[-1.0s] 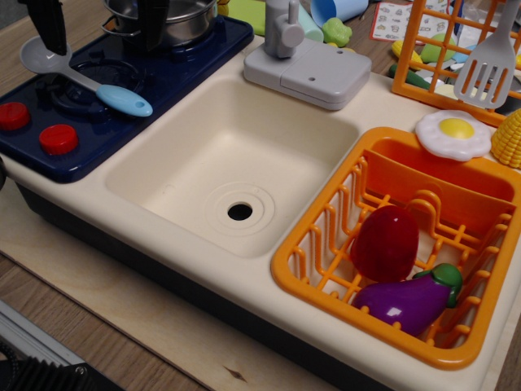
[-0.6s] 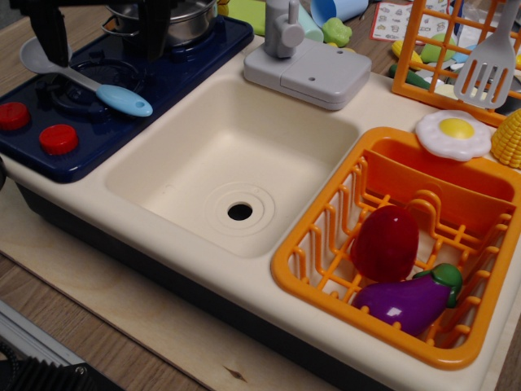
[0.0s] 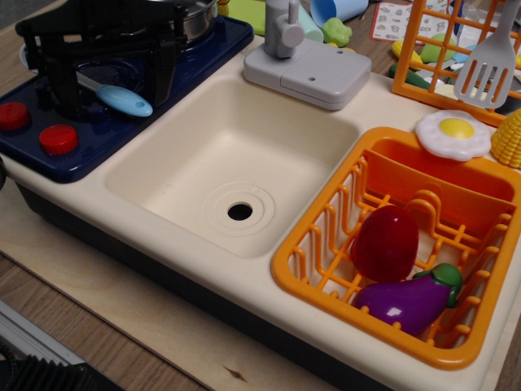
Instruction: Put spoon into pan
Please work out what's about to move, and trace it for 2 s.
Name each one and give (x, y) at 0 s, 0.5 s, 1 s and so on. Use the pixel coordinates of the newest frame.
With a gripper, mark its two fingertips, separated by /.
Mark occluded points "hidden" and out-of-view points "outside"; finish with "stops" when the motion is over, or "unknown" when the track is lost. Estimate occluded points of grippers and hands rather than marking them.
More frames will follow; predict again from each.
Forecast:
spoon with blue handle: (82, 78) (87, 74) (89, 59) (81, 27) (112, 22)
black robot gripper: (73, 116)/(160, 103) (84, 125)/(146, 114) (96, 112)/(137, 108) (67, 74)/(112, 74) (84, 62)/(125, 67)

